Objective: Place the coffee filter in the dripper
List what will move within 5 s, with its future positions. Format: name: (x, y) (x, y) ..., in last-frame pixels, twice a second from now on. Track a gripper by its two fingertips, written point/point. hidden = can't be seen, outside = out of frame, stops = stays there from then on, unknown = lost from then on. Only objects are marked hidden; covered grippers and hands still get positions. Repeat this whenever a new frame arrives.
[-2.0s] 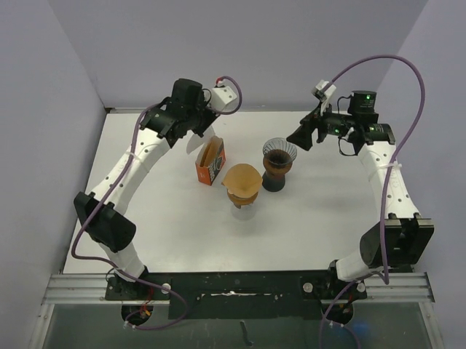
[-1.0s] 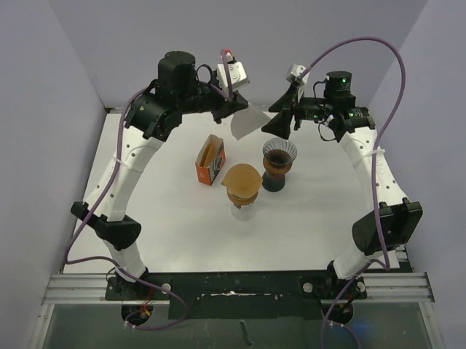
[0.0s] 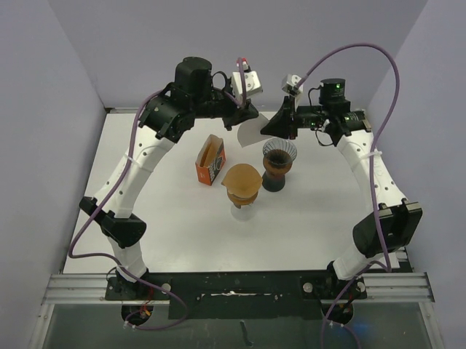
white paper coffee filter: (254, 129) (275, 126) (279, 132) (277, 134) (275, 136) (273, 138) (272, 140) (272, 141) stops
robot's left gripper: (257, 113)/(257, 113) (253, 108)/(258, 124) (251, 123)/(255, 137) (257, 131)/(259, 145) (257, 132)/(259, 146) (260, 122)/(262, 134) (258, 112)/(262, 121) (259, 111)/(262, 120) (260, 113)/(263, 122) (259, 112)/(263, 120) (260, 116)/(264, 125)
robot's right gripper: (260, 130)/(260, 130) (280, 132)/(280, 132) (286, 137)/(286, 137) (283, 140)/(283, 140) (283, 141)/(283, 141) (279, 144)/(279, 144) (278, 146)/(278, 146) stops

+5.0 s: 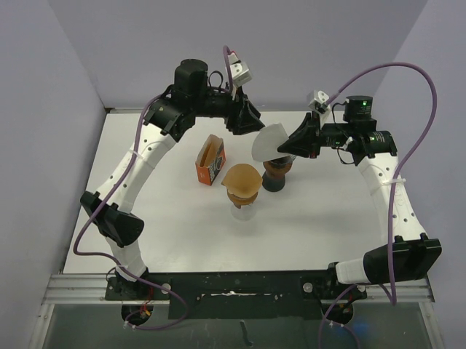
robot's left gripper: (260, 116)/(264, 125) (261, 119)/(264, 128) (262, 124)/(264, 133) (266, 130)/(266, 140) (267, 141)/(267, 151) (268, 137)/(268, 146) (258, 128)/(259, 135) (259, 122)/(261, 129) stops

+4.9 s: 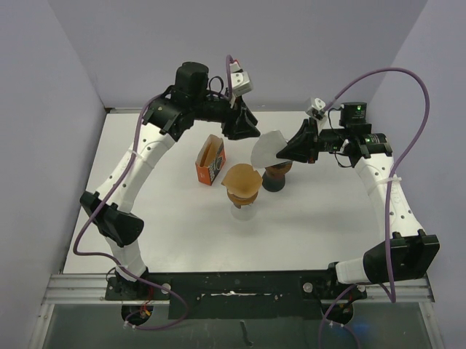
white paper coffee filter: (269, 150) (269, 151) (268, 151) (268, 151) (268, 152) (268, 152) (268, 151) (268, 152) (271, 148) (271, 140) (269, 144)
robot's left gripper: (257, 123)/(259, 132) (258, 120)/(260, 130) (261, 125)/(263, 134) (260, 126)/(262, 135) (258, 126)/(260, 135) (258, 126)/(260, 134) (258, 125)/(261, 133) (259, 129)/(261, 138) (254, 124)/(256, 133) (246, 112)/(249, 121) (245, 112)/(248, 121)
robot's right gripper: (276, 154)/(276, 154) (276, 155)/(276, 155) (275, 155)/(275, 155) (275, 155)/(275, 155) (275, 156)/(275, 156) (275, 156)/(275, 156) (275, 156)/(275, 156) (275, 156)/(275, 156) (278, 153)/(278, 153) (279, 139)/(279, 139) (273, 149)/(273, 149)

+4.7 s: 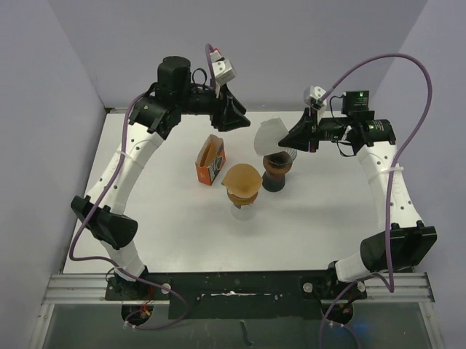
white paper coffee filter: (272, 137) (268, 147) (264, 157) (264, 159) stops
robot's left gripper: (246, 112)/(249, 121) (245, 113)/(249, 122) (253, 127)/(255, 136) (253, 131)/(254, 140) (256, 135)/(256, 144) (258, 139)/(258, 148) (255, 142)/(254, 152) (254, 141)/(254, 147) (256, 143)/(256, 146) (258, 146)/(258, 146) (259, 146)/(259, 146)
robot's right gripper: (278, 142)/(278, 142) (270, 155)/(270, 155) (270, 161)/(270, 161) (273, 161)/(273, 161) stops

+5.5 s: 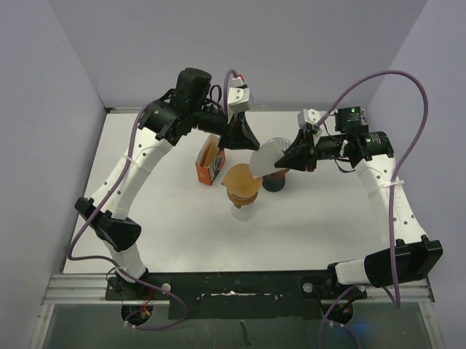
robot's left gripper: (259, 147)/(259, 147) (260, 150)/(260, 150) (262, 153)/(262, 153) (263, 152)/(262, 158) (254, 138)/(254, 153) (257, 138)/(257, 151) (255, 140)/(255, 153) (256, 138)/(255, 152) (258, 141)/(257, 154) stops

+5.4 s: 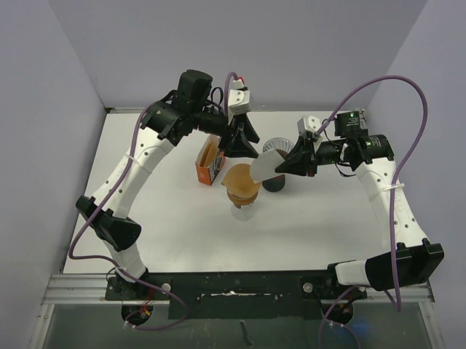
white paper coffee filter: (267, 166) (267, 166) (267, 166) (266, 165) (266, 165) (266, 165) (266, 165) (266, 166) (267, 168) (261, 177) (259, 180)
robot's left gripper: (259, 142)/(258, 153) (259, 143)/(259, 154) (259, 143)/(259, 154) (260, 142)/(260, 153) (261, 141)/(260, 150) (261, 143)/(261, 148) (261, 146)/(261, 148) (261, 151)/(261, 151) (260, 152)/(260, 152) (260, 145)/(260, 145) (251, 134)/(251, 134)
robot's right gripper: (274, 168)/(274, 168) (274, 168)/(274, 168) (274, 169)/(274, 169) (273, 170)/(273, 170) (273, 172)/(273, 172) (273, 172)/(273, 172) (272, 172)/(272, 172) (273, 172)/(273, 172) (273, 175)/(273, 173) (275, 170)/(275, 170) (275, 171)/(278, 157)

